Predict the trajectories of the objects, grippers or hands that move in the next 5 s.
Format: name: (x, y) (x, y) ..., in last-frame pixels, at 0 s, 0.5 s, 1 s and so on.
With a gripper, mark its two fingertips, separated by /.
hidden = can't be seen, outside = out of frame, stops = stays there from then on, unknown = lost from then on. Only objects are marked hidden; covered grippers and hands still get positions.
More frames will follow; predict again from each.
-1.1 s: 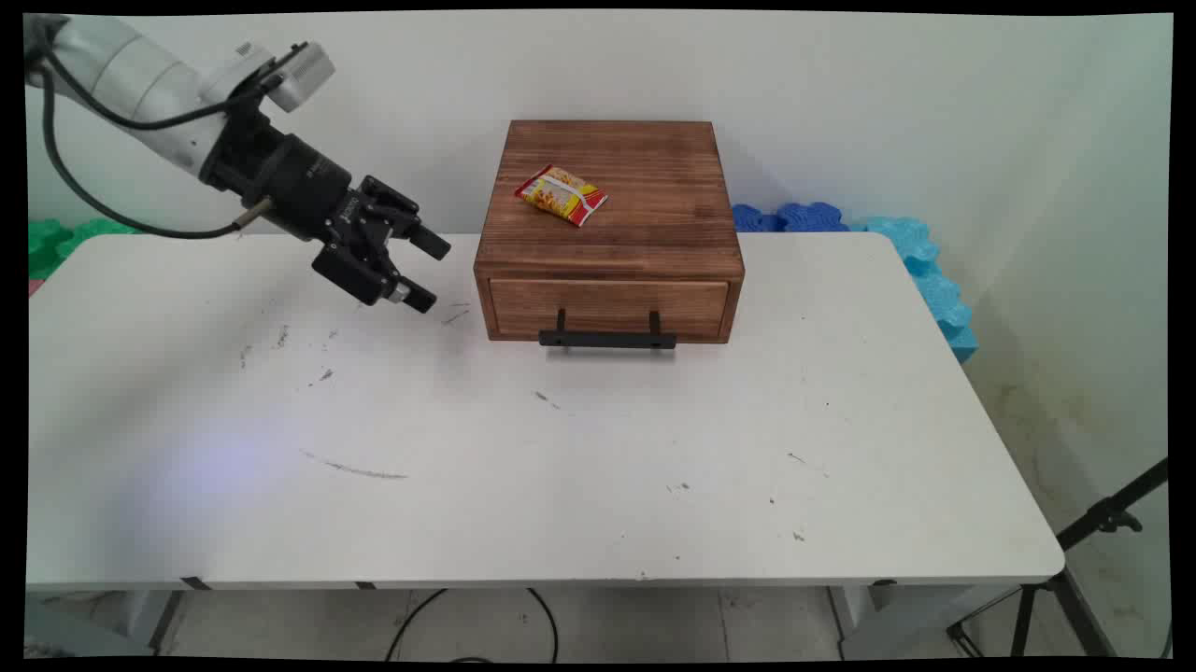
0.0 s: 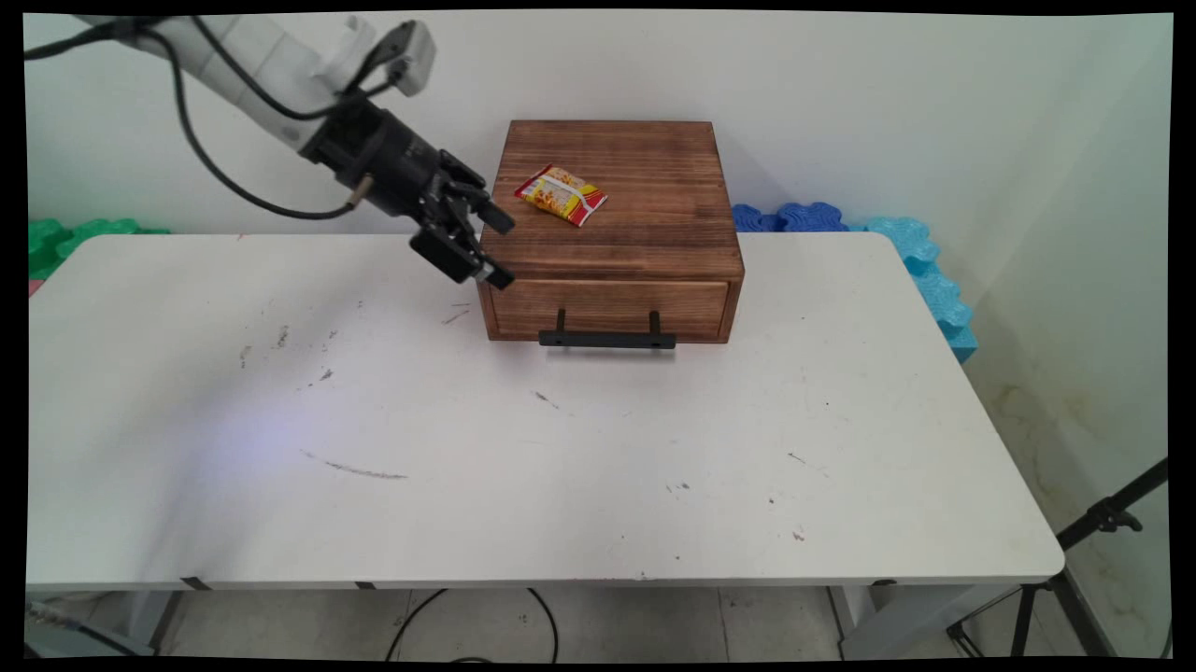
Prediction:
wooden drawer with black handle: (609, 299) (609, 299) (609, 299) (609, 299) (609, 299) (609, 299) (609, 310) (609, 327) (609, 343) (611, 357) (612, 371)
blue cardboard box: hidden hidden hidden hidden hidden hidden hidden (611, 291) (611, 306) (612, 324) (613, 343)
black robot gripper: (510, 228)/(508, 284) (539, 252)/(536, 312) (568, 286)/(565, 346) (594, 313)/(597, 374) (611, 327)/(615, 386) (617, 337)/(624, 397) (615, 357)/(622, 420) (612, 383)/(618, 450) (605, 409)/(611, 480) (597, 435)/(601, 511) (590, 465)/(593, 545)

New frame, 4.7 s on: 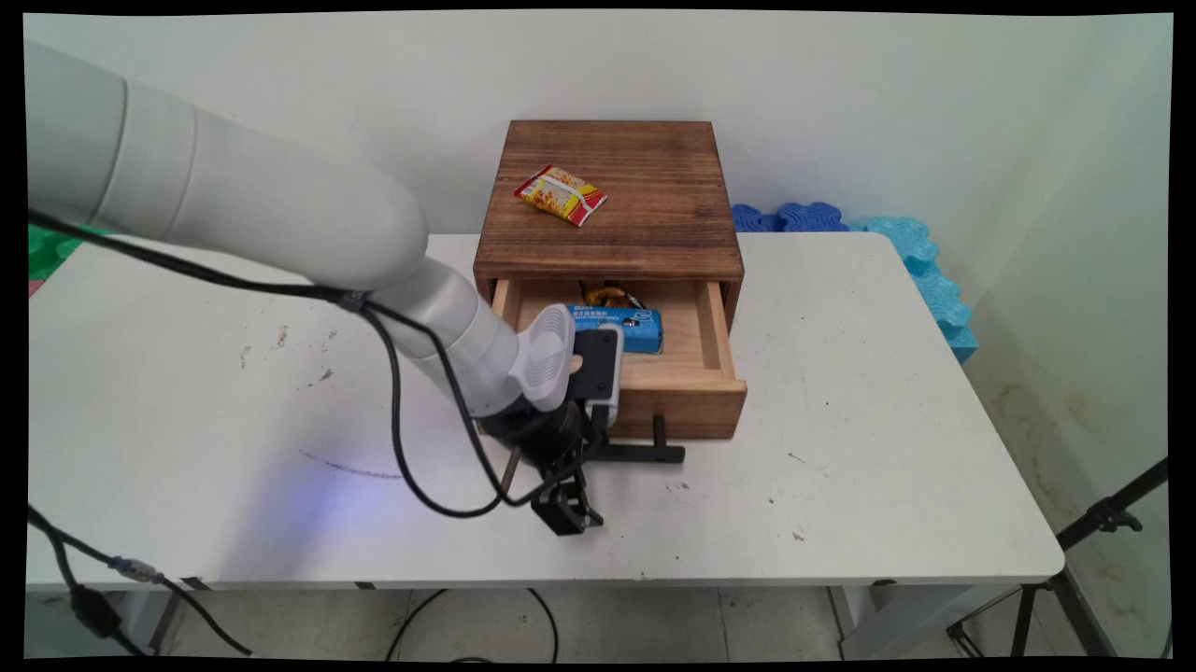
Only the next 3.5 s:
wooden drawer with black handle: (611, 362) (612, 375) (613, 386) (613, 386) (613, 386) (613, 386) (613, 393) (613, 408)
blue cardboard box: (613, 330) (613, 349) (613, 366) (613, 366) (613, 366) (613, 366) (613, 374) (613, 392)
orange and black wrapper: (609, 297) (609, 315) (609, 330) (609, 330) (609, 330) (609, 330) (609, 337) (609, 353)
black robot gripper: (594, 444)/(598, 521) (587, 475)/(591, 557) (580, 506)/(584, 593) (577, 512)/(580, 602) (577, 497)/(580, 584) (578, 492)/(582, 577) (584, 515)/(588, 602) (586, 543)/(590, 636)

